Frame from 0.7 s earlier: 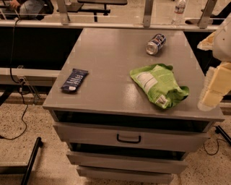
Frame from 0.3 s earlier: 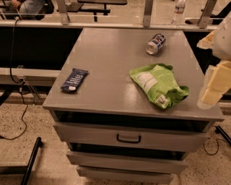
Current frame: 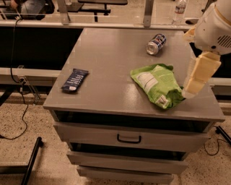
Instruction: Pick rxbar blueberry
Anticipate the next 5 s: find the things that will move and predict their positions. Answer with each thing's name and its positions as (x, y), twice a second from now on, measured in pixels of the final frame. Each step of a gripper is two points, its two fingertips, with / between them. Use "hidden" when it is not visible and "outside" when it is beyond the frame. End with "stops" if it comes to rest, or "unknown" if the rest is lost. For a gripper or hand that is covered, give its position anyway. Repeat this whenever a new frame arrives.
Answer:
dark blue RXBAR blueberry bar: (75, 80) (75, 80) (75, 80) (75, 80) (75, 80) (75, 80) (75, 80) (73, 81) (72, 81) (75, 77) (85, 65)
robot gripper with yellow fingers: (187, 96)/(184, 38) (148, 80)/(147, 34) (119, 77)/(121, 37) (96, 80)/(103, 44) (85, 83)/(92, 48) (76, 87)/(84, 53) (70, 93)/(77, 62) (68, 92)/(74, 72) (67, 91)/(72, 77) (71, 86)/(74, 75) (82, 73)/(84, 64)

